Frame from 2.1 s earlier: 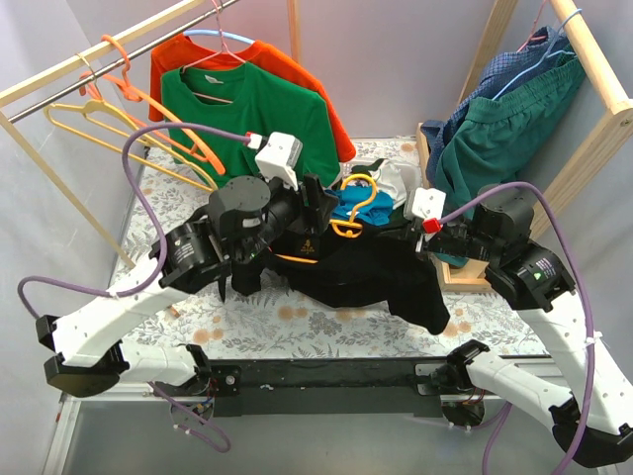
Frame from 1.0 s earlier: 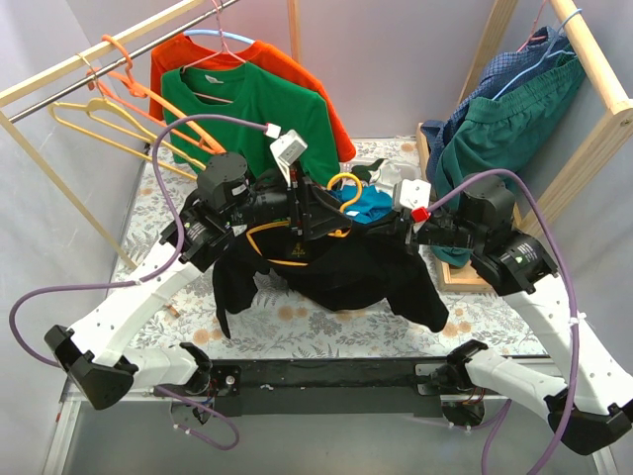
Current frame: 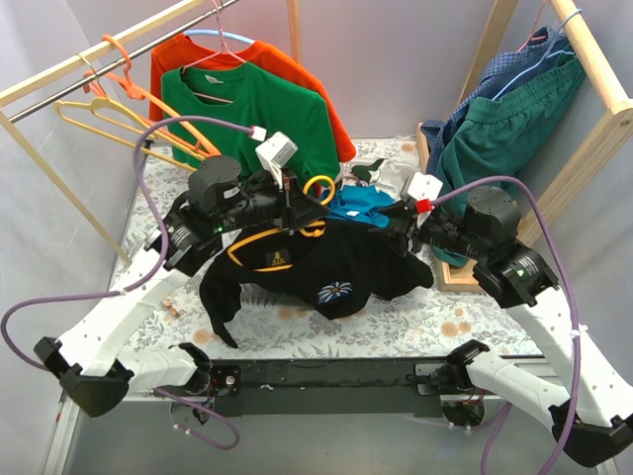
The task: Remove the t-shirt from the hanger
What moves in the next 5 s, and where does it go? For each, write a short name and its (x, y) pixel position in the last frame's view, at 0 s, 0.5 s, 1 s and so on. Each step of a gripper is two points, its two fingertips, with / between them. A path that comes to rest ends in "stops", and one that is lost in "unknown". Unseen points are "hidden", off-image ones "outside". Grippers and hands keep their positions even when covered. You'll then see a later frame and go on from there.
black t-shirt: (316, 267) (303, 267) (296, 267) (299, 265) (281, 263) (288, 265) (299, 262) (311, 256) (310, 265) (302, 287) (302, 303)
thick yellow plastic hanger: (306, 233) (285, 235) (268, 241) (258, 253) (243, 253) (248, 256) (254, 262) (259, 267) (273, 248) (279, 253) (291, 256)
robot's left gripper: (327, 208)/(329, 210) (297, 202)/(299, 203) (284, 208)/(286, 210) (268, 222)/(270, 223) (252, 222)/(254, 224) (259, 223)/(261, 225) (262, 242)/(264, 243) (250, 262)/(252, 264) (236, 263)/(238, 265) (268, 241)/(270, 243) (285, 230)/(287, 232)
robot's right gripper: (368, 228)/(376, 210) (364, 237)/(373, 218) (366, 223)/(366, 223) (363, 212)/(364, 210) (360, 226)/(366, 216) (356, 216)/(361, 207) (376, 188)/(376, 188) (397, 167)/(397, 167) (406, 178)/(406, 178) (374, 209)/(374, 209) (374, 222)/(381, 209)

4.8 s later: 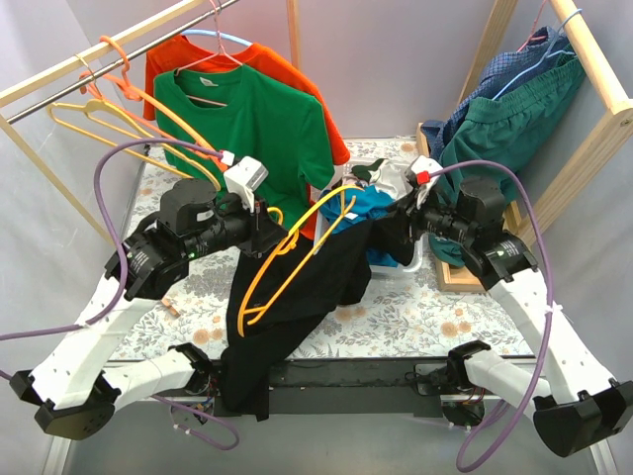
black t-shirt: (301, 298) (305, 312) (310, 326) stops
thick yellow plastic hanger: (292, 251) (290, 266) (289, 280) (297, 249) (308, 206) (266, 158) (209, 108) (208, 102) (225, 110) (245, 130) (253, 163)
robot's left gripper: (285, 230)/(287, 232) (287, 243)/(289, 245) (287, 257)/(288, 260) (257, 227)/(280, 244) (189, 209)/(228, 214) (197, 225)/(235, 230) (217, 244)/(252, 250) (222, 248)/(257, 255) (218, 236)/(253, 243) (206, 215)/(242, 221) (200, 193)/(232, 198)
robot's right gripper: (375, 219)/(383, 208) (368, 216)/(372, 197) (336, 249)/(334, 237) (346, 248)/(346, 247) (357, 211)/(358, 210) (324, 147)/(324, 146) (254, 101)/(255, 100) (228, 103)/(229, 102) (266, 125)/(267, 125) (336, 160)/(337, 159) (358, 177)/(359, 176)

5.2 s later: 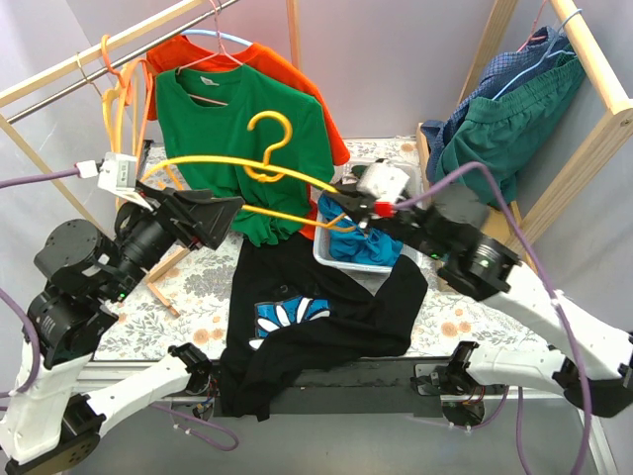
thick yellow plastic hanger: (257, 178) (251, 170) (246, 162) (241, 157) (238, 151) (242, 144) (243, 136) (227, 124) (214, 106) (205, 82) (198, 73)
robot's left gripper: (214, 190)/(243, 196) (262, 195)/(287, 197) (273, 184)/(293, 184) (289, 179)/(304, 177) (306, 177)/(308, 177) (311, 179)/(314, 179) (310, 171)/(313, 171) (291, 153)/(293, 152) (268, 115)/(269, 114) (258, 88)/(259, 86) (238, 78)/(238, 76)
robot's right gripper: (323, 188)/(324, 187) (308, 184)/(308, 183) (310, 180)/(311, 179) (305, 183)/(305, 182) (302, 186)/(303, 185) (314, 203)/(331, 187) (351, 215)/(379, 193) (353, 218)/(380, 197) (358, 222)/(385, 201) (362, 226)/(388, 206) (362, 228)/(388, 209)

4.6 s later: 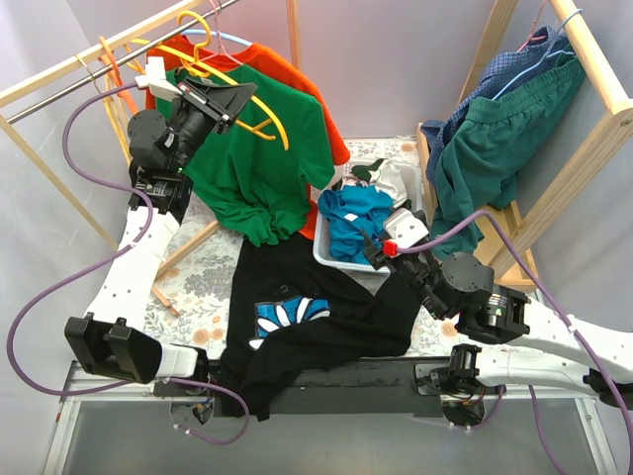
thick yellow plastic hanger: (203, 76) (196, 72) (189, 70) (188, 73) (188, 66) (187, 68) (186, 69) (188, 72) (191, 77) (193, 86) (194, 98)
robot's left gripper: (252, 86)/(253, 84) (236, 75)/(236, 73) (231, 70)/(230, 68) (229, 73)/(229, 71) (229, 64)/(229, 63) (231, 68)/(231, 67) (228, 68)/(228, 67) (233, 72)/(233, 71) (234, 80)/(234, 80) (236, 96)/(236, 96) (238, 113)/(237, 112)
robot's right gripper: (361, 227)/(388, 207) (362, 228)/(388, 209) (361, 229)/(387, 209) (360, 233)/(385, 214) (360, 233)/(385, 214) (359, 234)/(384, 214) (358, 235)/(383, 216) (358, 236)/(383, 217) (328, 244)/(349, 216) (291, 207)/(310, 176) (273, 157)/(282, 119)

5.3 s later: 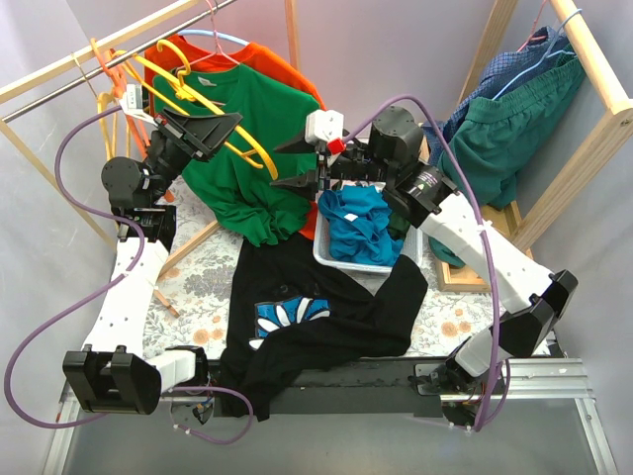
thick yellow plastic hanger: (194, 104) (191, 102) (198, 100) (212, 94) (205, 100) (211, 95) (214, 105) (215, 110) (215, 112) (216, 121) (216, 127)
robot's left gripper: (238, 114)/(238, 114) (238, 119)/(238, 118) (239, 125)/(238, 122) (228, 157)/(232, 158) (204, 163)/(218, 155) (200, 163)/(224, 154) (205, 173)/(231, 164) (206, 176)/(229, 166) (225, 187)/(249, 177) (228, 192)/(245, 185) (230, 193)/(248, 184)
robot's right gripper: (270, 182)/(273, 151) (258, 174)/(260, 156) (260, 165)/(260, 165) (263, 163)/(264, 162) (254, 175)/(255, 174) (258, 172)/(258, 171) (257, 178)/(257, 177) (255, 187)/(255, 186) (255, 188)/(255, 187) (257, 199)/(258, 198) (256, 204)/(257, 203)

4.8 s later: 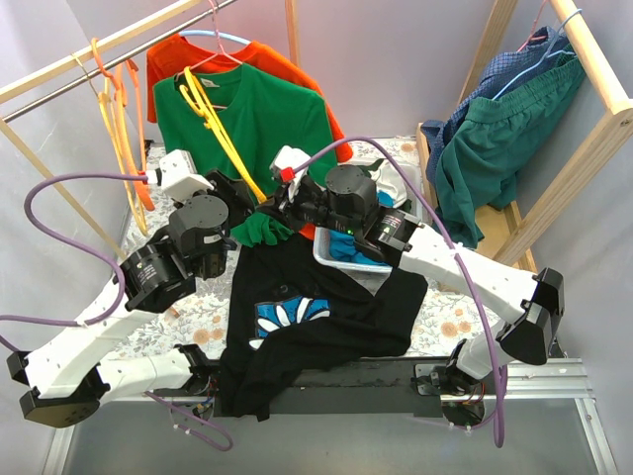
thick yellow plastic hanger: (217, 127) (216, 128) (213, 129) (205, 136) (204, 144) (207, 146) (209, 144) (211, 133) (189, 108) (155, 85) (158, 90)
robot's left gripper: (227, 189)/(242, 181) (229, 195)/(250, 185) (226, 197)/(248, 186) (234, 193)/(254, 183) (239, 196)/(255, 188) (244, 197)/(249, 194) (244, 195)/(248, 193) (247, 175)/(251, 172) (237, 163)/(241, 160) (201, 112)/(205, 109) (203, 129)/(207, 126)
robot's right gripper: (258, 204)/(259, 203) (256, 204)/(256, 203) (254, 206)/(254, 205) (241, 211)/(241, 210) (245, 210)/(245, 209) (250, 218)/(250, 217) (245, 225)/(252, 210) (251, 225)/(266, 199) (283, 228)/(301, 203) (289, 235)/(306, 210) (290, 240)/(307, 215)

